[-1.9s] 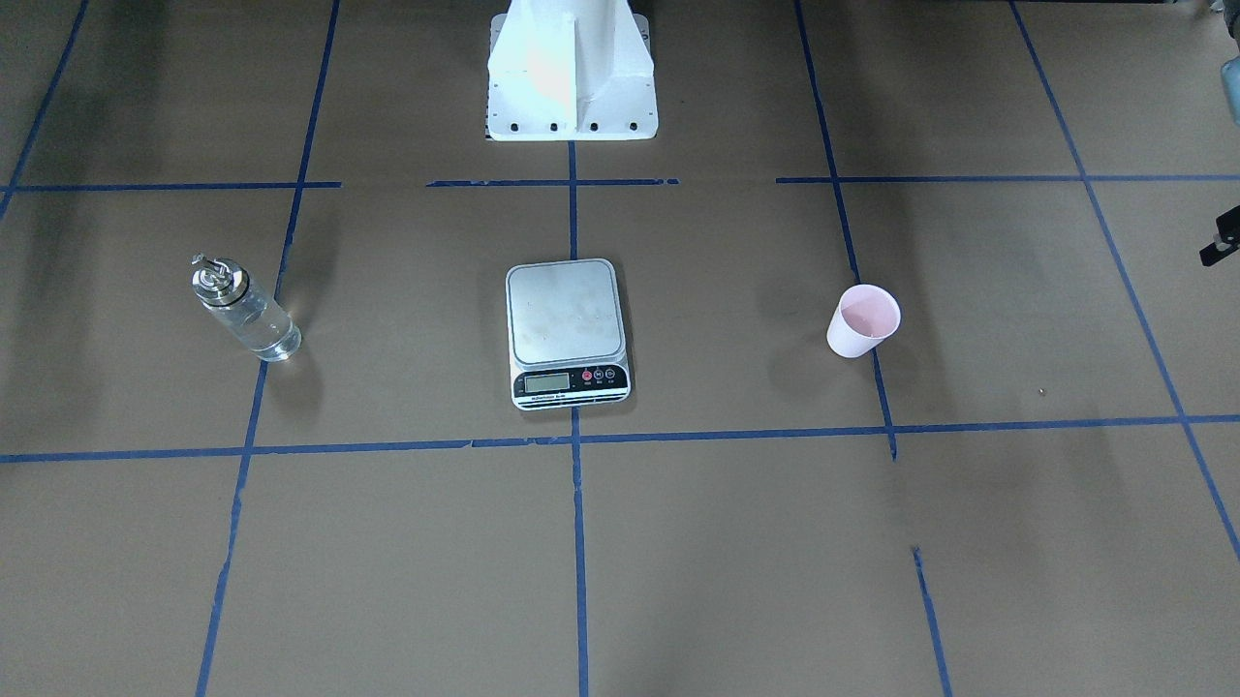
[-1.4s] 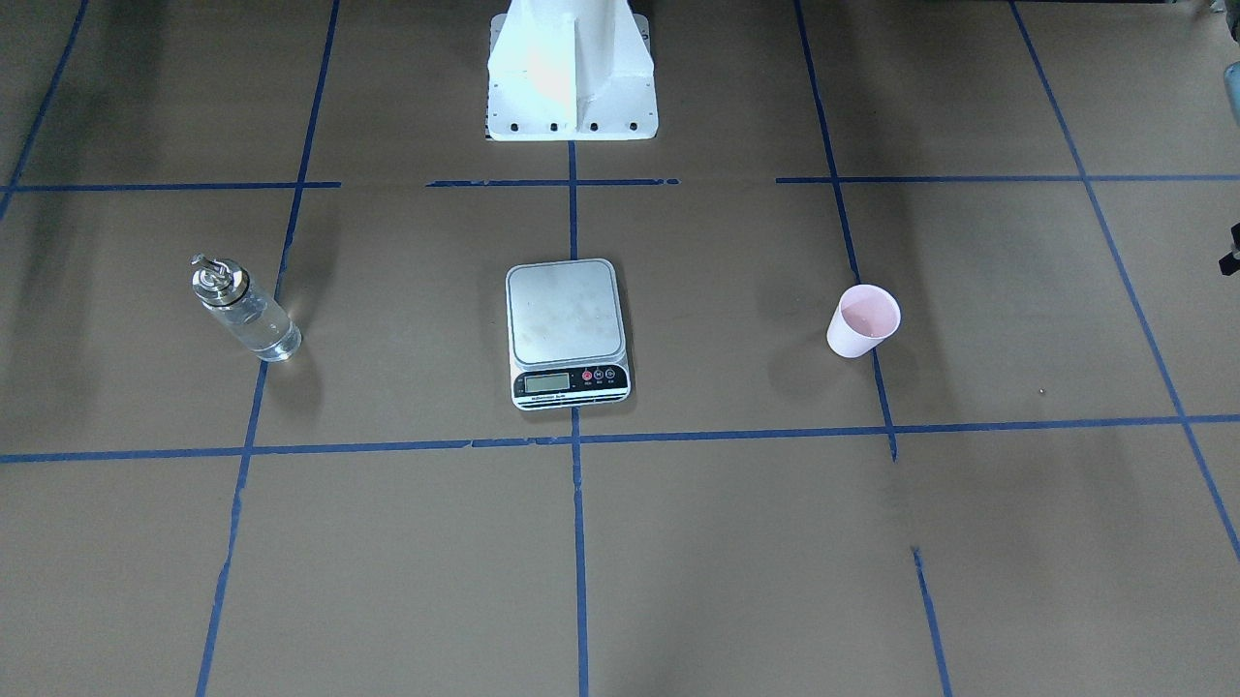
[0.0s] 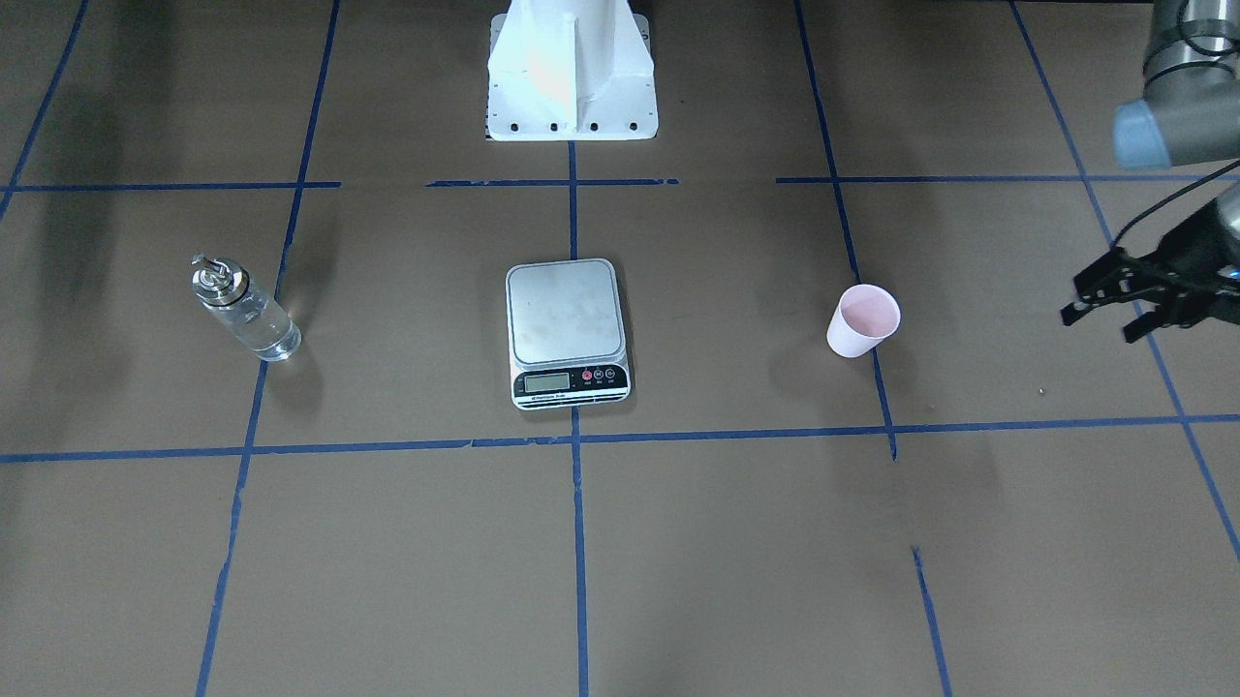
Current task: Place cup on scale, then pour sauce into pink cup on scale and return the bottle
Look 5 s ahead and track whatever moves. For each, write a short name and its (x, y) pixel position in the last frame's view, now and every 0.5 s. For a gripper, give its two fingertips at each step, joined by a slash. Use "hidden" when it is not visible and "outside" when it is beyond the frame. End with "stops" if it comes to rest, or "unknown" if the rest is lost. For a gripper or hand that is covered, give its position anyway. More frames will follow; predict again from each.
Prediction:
pink cup: (862, 321) (862, 321) (862, 321) (861, 319) (836, 313) (726, 310) (615, 307) (559, 306) stops
robot's left gripper: (1041, 339)/(984, 325) (946, 325)/(887, 317) (924, 317)/(868, 310) (903, 318)/(869, 314) (871, 311)/(869, 310) (757, 293)/(754, 293) (613, 295)/(610, 295) (586, 303)/(583, 303) (589, 305)/(587, 306) (596, 305)/(591, 306) (614, 291)/(576, 294)

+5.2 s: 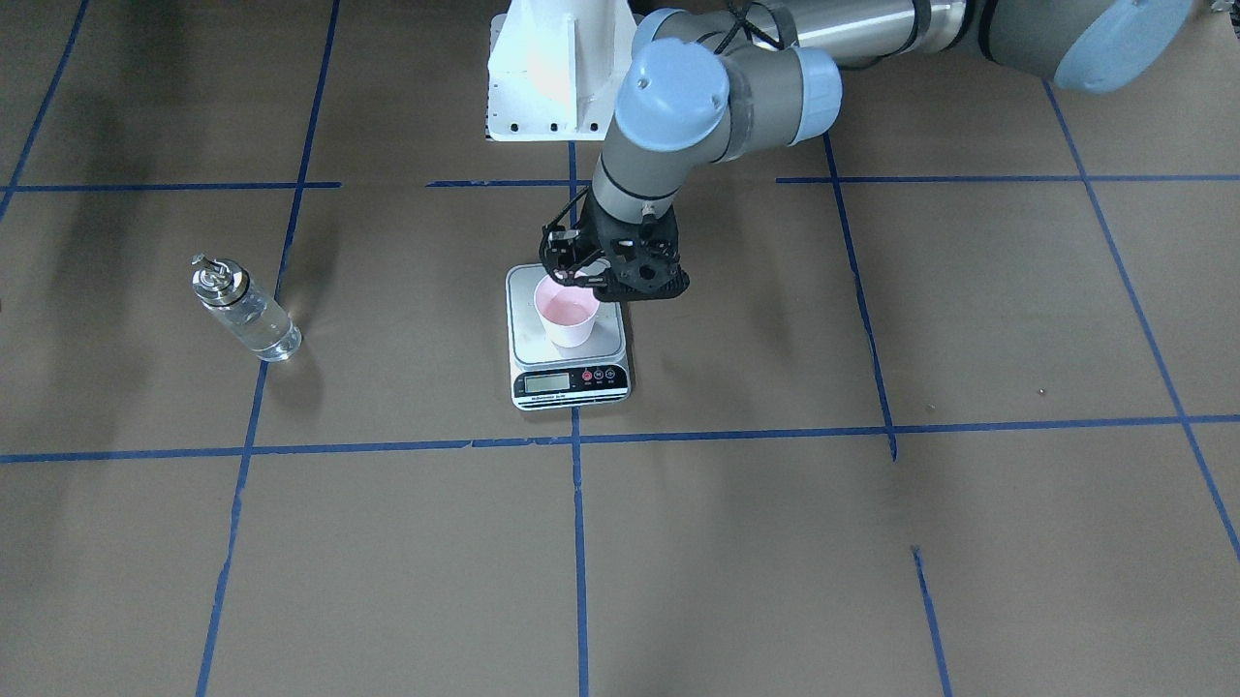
robot's left gripper: (620, 273)/(570, 275) (698, 235)/(643, 233) (778, 258)/(706, 257) (892, 298)/(815, 289) (974, 319)/(895, 304) (986, 326)/(907, 312) stops
robot's right gripper: (1, 307)/outside (64, 279)/outside (182, 240)/(115, 264) (286, 236)/(220, 249) (276, 262)/(205, 270) (273, 269)/(200, 274) (285, 278)/(212, 282) (300, 287)/(228, 291) (295, 296)/(222, 298) (291, 303)/(218, 305) (297, 319)/(223, 319)

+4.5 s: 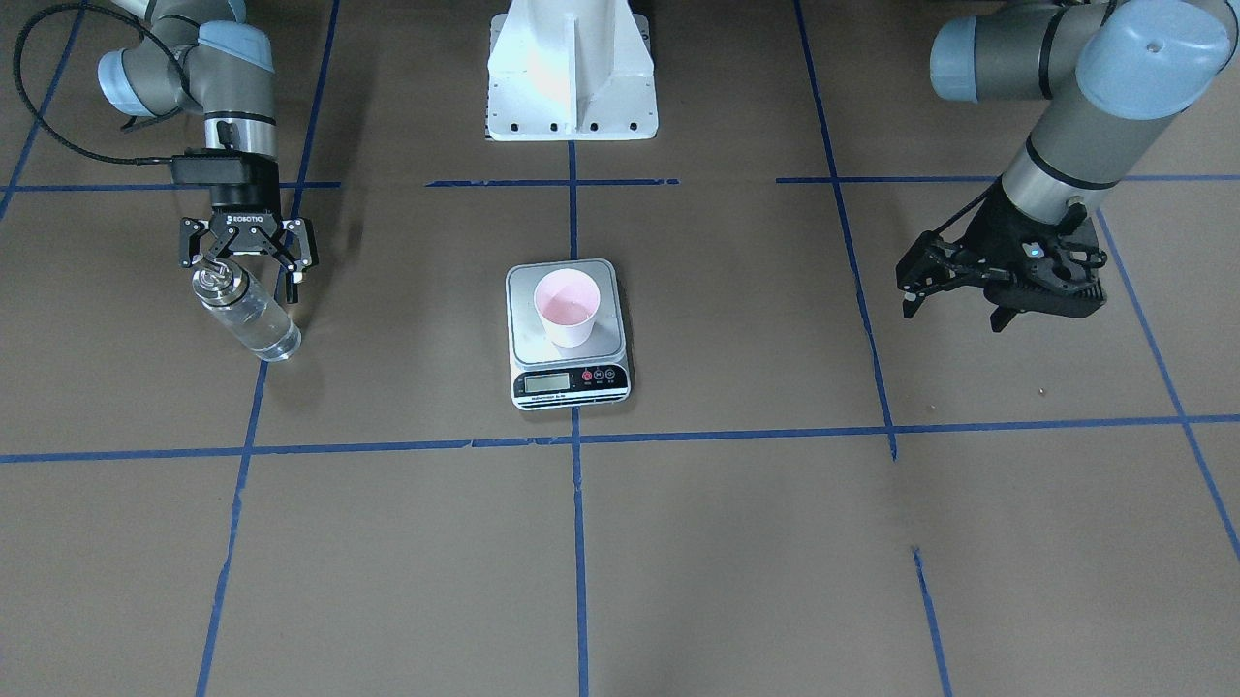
clear glass bottle with metal spout: (250, 314) (250, 314) (250, 314) (252, 314) (258, 314) (265, 314) (310, 302) (364, 291) (395, 287) (419, 285) (426, 288)
robot's left gripper: (990, 327)/(909, 313) (990, 326)/(909, 313) (989, 326)/(908, 313) (987, 326)/(906, 313) (985, 326)/(904, 313) (985, 326)/(904, 313) (986, 326)/(904, 313) (988, 326)/(907, 313) (998, 320)/(916, 307) (1012, 315)/(931, 296) (1027, 317)/(945, 295)
robot's right gripper: (291, 303)/(218, 304) (297, 318)/(223, 319) (297, 325)/(222, 326) (296, 329)/(224, 333) (298, 336)/(247, 340) (304, 338)/(249, 343) (350, 331)/(289, 330) (407, 327)/(348, 321) (414, 329)/(365, 315) (427, 312)/(394, 295) (427, 316)/(403, 299)

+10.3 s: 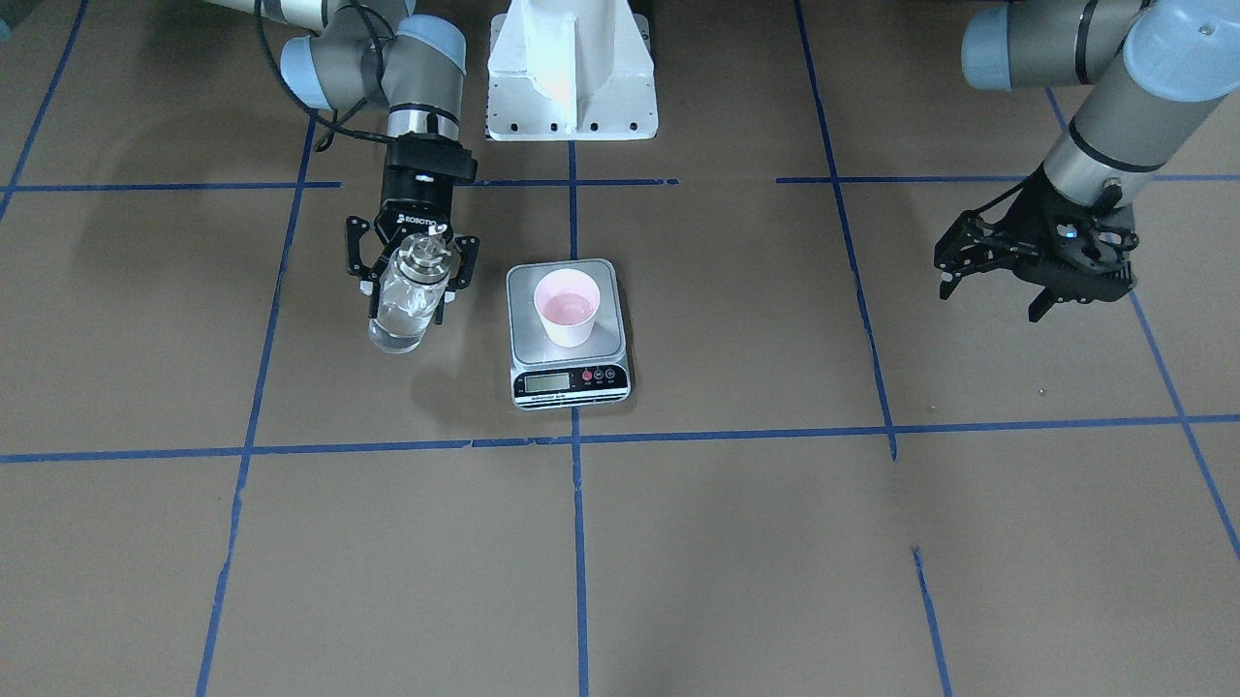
clear glass bottle with metal spout: (409, 294) (360, 299) (310, 303) (262, 308) stops
robot's right gripper: (406, 330)/(349, 325) (328, 330)/(273, 328) (297, 331)/(243, 329) (293, 341)/(240, 337) (292, 343)/(241, 339) (293, 343)/(242, 339) (301, 340)/(239, 336) (306, 332)/(234, 327) (308, 293)/(237, 292) (285, 266)/(213, 266) (256, 261)/(182, 260)

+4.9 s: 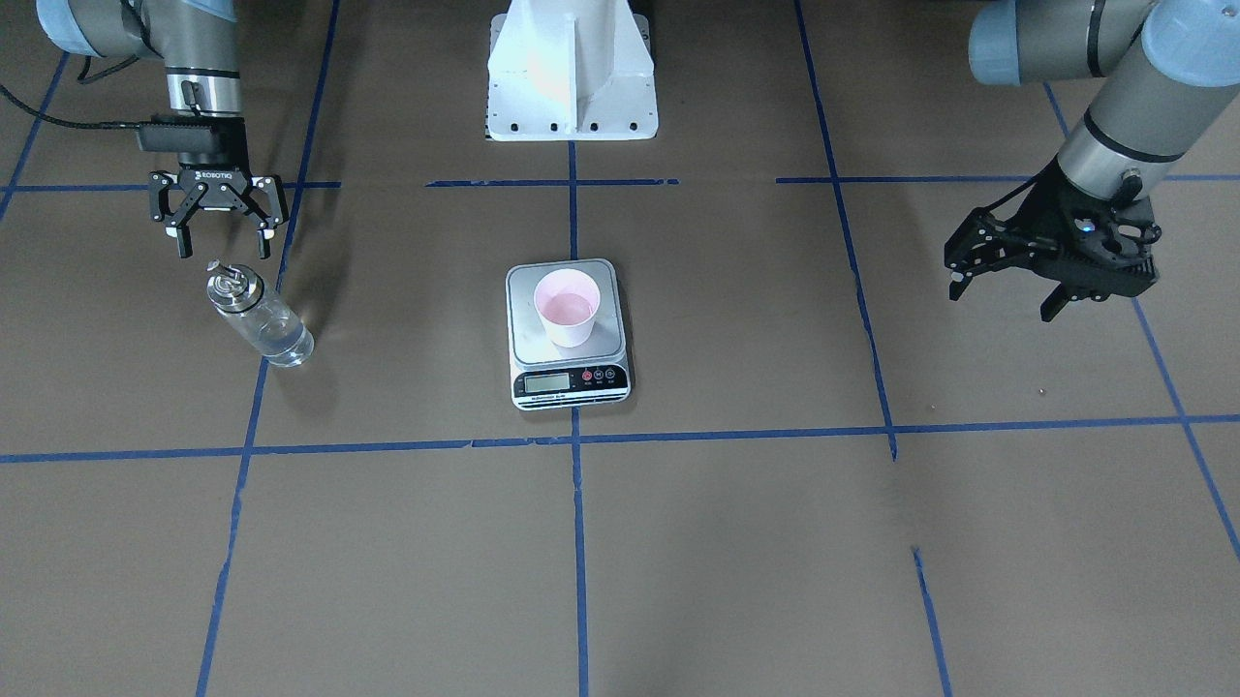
robot's left gripper: (1040, 316)/(956, 296) (1048, 318)/(963, 298) (1149, 331)/(1059, 310) outside/(1222, 288) outside outside outside outside outside outside outside
robot's right gripper: (264, 258)/(192, 257) (214, 279)/(135, 279) (113, 310)/(25, 318) outside outside outside outside outside outside outside outside

